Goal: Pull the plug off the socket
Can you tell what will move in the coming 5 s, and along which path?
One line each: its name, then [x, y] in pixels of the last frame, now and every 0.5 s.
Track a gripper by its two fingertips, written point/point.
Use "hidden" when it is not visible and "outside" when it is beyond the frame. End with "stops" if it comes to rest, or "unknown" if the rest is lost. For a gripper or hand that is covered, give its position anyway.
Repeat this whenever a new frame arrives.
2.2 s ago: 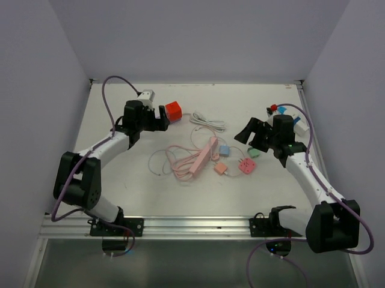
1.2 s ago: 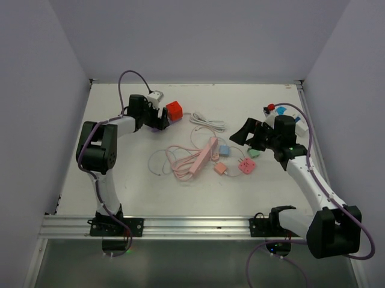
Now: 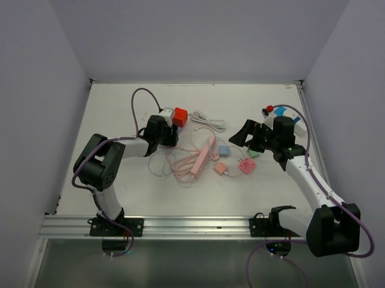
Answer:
red cube adapter: [180, 117] [180, 118] [181, 121] [182, 124] [183, 126] [181, 128] [175, 131] [174, 123] [172, 116] [170, 110] [169, 104]
purple power strip: [176, 132] [177, 133] [178, 136] [180, 139] [181, 142] [181, 144] [180, 149] [179, 144] [177, 138] [175, 132] [174, 127]
bundled white cord: [208, 121] [208, 120] [210, 120] [212, 120] [214, 120] [211, 122] [200, 125] [195, 122] [184, 118] [173, 114] [163, 111]
robot's left gripper: [167, 136]/[178, 139] [168, 138]/[178, 140] [168, 140]/[177, 141] [170, 143]/[180, 143] [172, 147]/[182, 148] [171, 147]/[181, 147] [165, 141]/[183, 141] [167, 149]/[180, 144] [171, 143]/[182, 139] [176, 139]/[183, 136] [179, 135]/[183, 133]
robot's right gripper: [230, 139]/[244, 143] [221, 143]/[235, 146] [203, 134]/[216, 139] [183, 141]/[195, 150] [177, 137]/[186, 146] [178, 140]/[182, 145] [180, 143]/[183, 147] [178, 135]/[181, 138] [174, 124]/[176, 127] [173, 120]/[174, 123] [173, 118]/[174, 121]

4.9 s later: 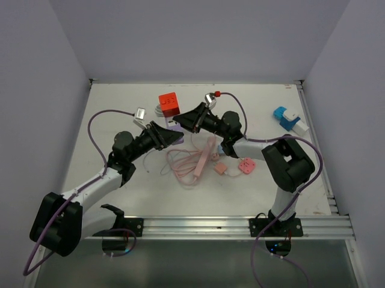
red cube adapter: [169, 104] [170, 103] [182, 113] [192, 124] [196, 129] [197, 130] [197, 133] [197, 134] [197, 134] [211, 141] [234, 152]
purple power strip: [174, 127] [174, 127] [177, 130] [178, 134] [180, 137] [182, 138] [183, 141] [182, 142] [182, 143] [175, 141] [159, 139]
bundled white cord: [164, 111] [162, 110] [170, 116] [182, 113] [178, 120] [183, 121] hidden hidden hidden hidden hidden
robot's left gripper: [179, 135]/[183, 133] [180, 134]/[183, 133] [178, 141]/[182, 140] [173, 141]/[177, 141] [176, 144]/[181, 146] [176, 144]/[181, 145] [173, 140]/[188, 146] [180, 140]/[190, 144] [180, 141]/[186, 142] [162, 139]/[168, 138] [146, 130]/[151, 128]
robot's right gripper: [173, 119]/[173, 121] [174, 118]/[174, 120] [176, 126]/[178, 129] [184, 130]/[195, 133] [187, 129]/[199, 138] [192, 127]/[199, 134] [192, 129]/[200, 137] [191, 131]/[199, 138] [191, 132]/[199, 138] [196, 134]/[205, 139] [236, 140]/[247, 146]

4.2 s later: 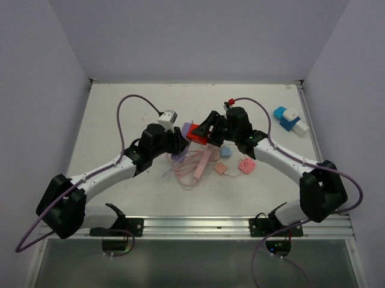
red cube adapter: [198, 134] [221, 146] [245, 158] [255, 164] [226, 153] [205, 147] [206, 144] [218, 138] stops
purple power strip: [183, 143] [168, 140] [152, 138] [142, 136] stops
pink power strip: [205, 159] [205, 159] [205, 159] [204, 159] [195, 157] [185, 157] [178, 157] stops
coiled pink cord: [184, 167] [184, 167] [184, 167] [183, 167] [176, 169] [169, 171] [164, 172] stops
thin pale blue cable: [162, 163] [162, 163] [162, 163] [161, 164] [155, 172] [150, 180] [146, 185] stops
pale blue charger: [226, 152] [225, 151] [225, 150] [221, 149] [204, 141] [190, 136] [183, 137] stops
salmon charger: [221, 169] [221, 169] [221, 169] [219, 169] [211, 170] [205, 170] stops
pink square adapter: [247, 166] [246, 166] [246, 166] [246, 166] hidden hidden hidden [209, 127] stops
cyan plug adapter: [280, 113] [280, 113] [280, 113] [280, 113] [280, 113] [280, 113] [280, 113] hidden [278, 115] [270, 118] [261, 122]
white charger plug: [301, 128] [301, 128] [301, 128] [301, 128] [301, 128] [301, 128] [301, 128] [300, 128] [298, 130] [290, 133] [282, 136]
robot's left gripper: [180, 140]/[186, 141] [156, 135]/[162, 134] [139, 130]/[144, 127] [134, 135]/[149, 126] [130, 137]/[147, 131] [128, 142]/[147, 137] [130, 142]/[149, 138] [132, 142]/[151, 139] [134, 142]/[153, 140] stops
robot's right gripper: [192, 133]/[201, 139] [212, 133]/[221, 138] [249, 151]/[261, 157] [253, 162]/[266, 167] [225, 157]/[238, 158] [188, 146]/[200, 145] [199, 146]/[218, 145] [255, 118]/[274, 126] [287, 112]/[302, 125] [283, 106]/[299, 116] [267, 116]/[281, 124]

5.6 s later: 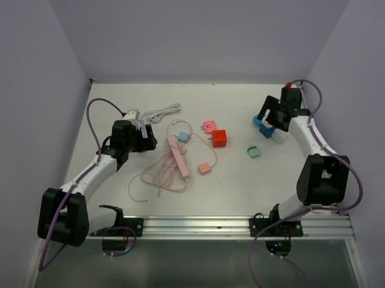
green charger: [253, 152] [253, 152] [254, 154] [254, 156] [254, 157] [254, 157] [247, 165] [237, 175] stops
dark blue cube socket: [268, 128] [267, 128] [259, 134] [248, 142] [246, 143] [246, 143] [242, 144] [237, 145] stops
cyan plug adapter: [259, 120] [257, 121] [247, 131] [235, 140] [233, 141] [233, 141] [234, 138] [238, 135] [241, 136] hidden hidden
white charger plug: [279, 136] [279, 136] [272, 138] [263, 144] [260, 145] [260, 144] [251, 151] [237, 157] [232, 157] stops
robot's left gripper: [138, 143]/[156, 141] [139, 142]/[157, 141] [140, 142]/[159, 141] [141, 142]/[160, 141] [143, 142]/[161, 142] [144, 142]/[162, 142] [144, 143]/[163, 143] [145, 143]/[163, 143] [148, 144]/[166, 145] stops
robot's right gripper: [260, 118]/[276, 126] [266, 112]/[281, 119] [250, 122]/[265, 126] [237, 134]/[253, 138] [244, 137]/[262, 140] [264, 127]/[279, 134] [258, 143]/[269, 148] [247, 153]/[258, 157] [240, 143]/[257, 151] [229, 138]/[247, 147] [228, 143]/[243, 150]

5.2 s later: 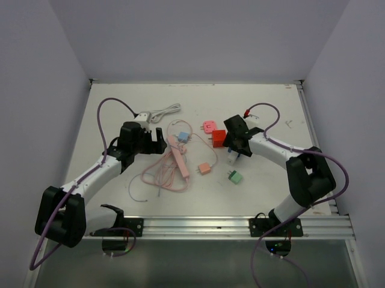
dark blue cube socket: [236, 147] hidden [231, 142] [224, 143] [216, 144] [207, 144] [202, 145] [210, 158] [212, 165] [208, 161] [203, 157]
cyan plug adapter: hidden hidden [226, 131] [218, 131] [209, 131] [201, 131] [196, 131] [170, 115] [159, 123] [157, 133] [156, 144]
white charger plug: [232, 157] [238, 157] [240, 155] [234, 155] [228, 155] [222, 154] [218, 154] hidden [224, 177] [220, 172] [216, 167]
robot's left gripper: [148, 143]/[166, 145] [148, 143]/[166, 145] [149, 143]/[167, 145] [161, 127]/[177, 125] [184, 133]/[197, 126] [197, 131]/[202, 128] [197, 129]/[199, 128] [172, 115]/[173, 112] [159, 119]/[160, 117] [154, 144]/[157, 143] [147, 147]/[161, 140]
robot's right gripper: [230, 145]/[245, 151] [233, 146]/[246, 148] [229, 146]/[242, 145] [217, 147]/[228, 143] [206, 145]/[215, 141] [202, 150]/[210, 145] [202, 150]/[211, 145] [209, 162]/[218, 156] [213, 170]/[221, 164] [212, 170]/[221, 164] [208, 165]/[217, 159]

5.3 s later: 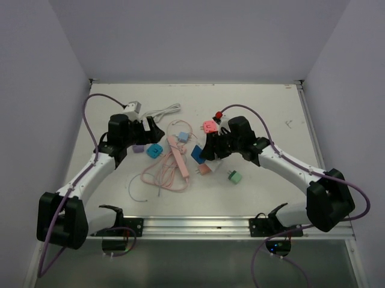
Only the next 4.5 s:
dark blue cube socket: [200, 154] [194, 144] [192, 143] [192, 144] [191, 145] [188, 145] [186, 143] [186, 142] [185, 138] [160, 124]
white charger plug: [214, 164] [207, 157] [205, 156] [205, 157] [204, 158] [200, 156] [198, 152] [197, 149] [196, 145] [205, 156]
robot's left gripper: [148, 134]/[164, 133] [172, 138]/[187, 148] [182, 142]/[195, 154] [189, 146]/[197, 154] [187, 146]/[195, 154] [182, 146]/[191, 153] [179, 144]/[190, 150] [178, 142]/[189, 148] [175, 138]/[187, 143] [149, 123]/[163, 125]
robot's right gripper: [200, 155]/[210, 152] [193, 144]/[202, 145] [192, 145]/[202, 147] [194, 148]/[203, 150] [192, 148]/[202, 150] [191, 143]/[205, 147] [194, 148]/[205, 150] [195, 154]/[200, 155] [194, 151]/[198, 152] [204, 161]/[208, 161]

